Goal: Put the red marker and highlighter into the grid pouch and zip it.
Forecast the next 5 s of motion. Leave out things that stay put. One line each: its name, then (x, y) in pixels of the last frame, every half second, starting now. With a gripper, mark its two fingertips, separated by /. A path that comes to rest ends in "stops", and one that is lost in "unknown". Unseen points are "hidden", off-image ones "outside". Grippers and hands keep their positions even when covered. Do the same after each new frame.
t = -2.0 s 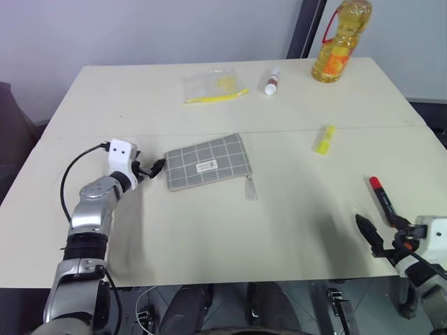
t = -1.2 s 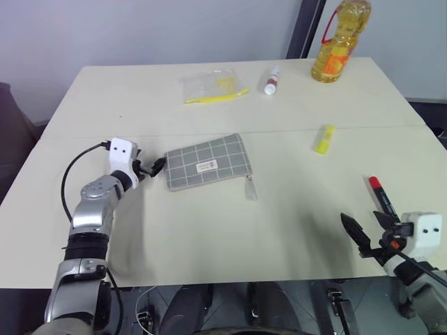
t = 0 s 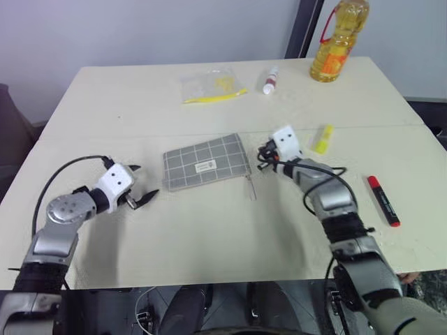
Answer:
gray grid zipper pouch: (207, 162) (199, 164) (184, 170) (185, 167) (208, 149) (232, 142) (237, 146) (244, 149) (267, 147) (243, 140) (231, 133)
yellow highlighter: (325, 140) (320, 138) (316, 137) (316, 137) (316, 137) (316, 137) hidden (316, 137) stops
black marker with red cap: (385, 202) (379, 199) (376, 196) (376, 196) (376, 196) (376, 196) (376, 196) (376, 196) (376, 196) hidden hidden
left gripper: (141, 167)/(159, 190) (153, 159)/(163, 188) (168, 161)/(170, 195) (174, 179)/(171, 186) (193, 156)/(194, 160) (212, 152)/(215, 156) (217, 156)/(219, 161) (228, 163)/(230, 167) (250, 161)/(252, 165) (225, 151)/(228, 156) (217, 146)/(220, 149)
right gripper: (258, 166)/(261, 148) (239, 166)/(242, 147) (226, 172)/(226, 155) (228, 172)/(227, 156) (268, 142)/(273, 139) (266, 151)/(285, 139) (267, 140)/(273, 138) (247, 161)/(251, 158) (242, 172)/(244, 168) (267, 162)/(286, 144) (306, 141)/(326, 137)

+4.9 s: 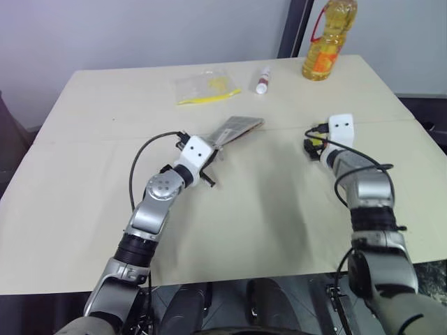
gray grid zipper pouch: (231, 133) (233, 133) (240, 134) (244, 134) (251, 150) (254, 168) (262, 162) (269, 154) (269, 151) (270, 155) (274, 166)
yellow highlighter: (316, 137) (316, 133) (299, 137) (287, 142) (280, 159) (269, 178) hidden hidden hidden hidden hidden
black marker with red cap: hidden hidden hidden hidden hidden hidden hidden (381, 204) (347, 185) (313, 169) (291, 174)
left gripper: (217, 146)/(219, 149) (218, 145)/(221, 149) (222, 145)/(225, 149) (225, 146)/(228, 149) (228, 157)/(230, 162) (233, 174)/(235, 180) (241, 172)/(244, 176) (248, 166)/(251, 170) (248, 163)/(250, 167) (248, 163)/(250, 168) (250, 171)/(253, 176)
right gripper: (305, 141)/(328, 137) (312, 140)/(322, 137) (298, 148)/(309, 141) (288, 154)/(299, 145) (283, 168)/(292, 158) (269, 188)/(280, 171) (311, 191)/(332, 177) (362, 200)/(379, 195) (344, 192)/(354, 187) (316, 177)/(324, 171) (302, 181)/(305, 174)

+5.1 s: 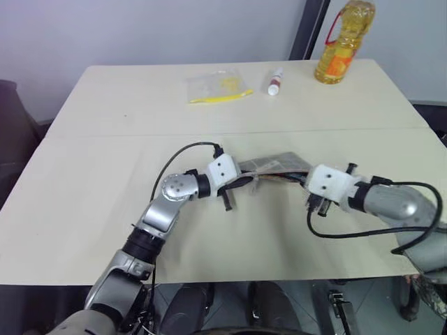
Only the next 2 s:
gray grid zipper pouch: (275, 168) (275, 159) (281, 138) (281, 137) (282, 146)
black marker with red cap: (287, 175) (281, 162) (286, 136) (286, 133) hidden
left gripper: (251, 172)/(254, 178) (250, 164)/(254, 169) (256, 147)/(259, 151) (256, 145)/(260, 150) (251, 149)/(255, 152)
right gripper: (299, 181)/(302, 175) (291, 178)/(305, 156) (266, 183)/(287, 159) (258, 158)/(264, 155) (342, 134)/(345, 131)

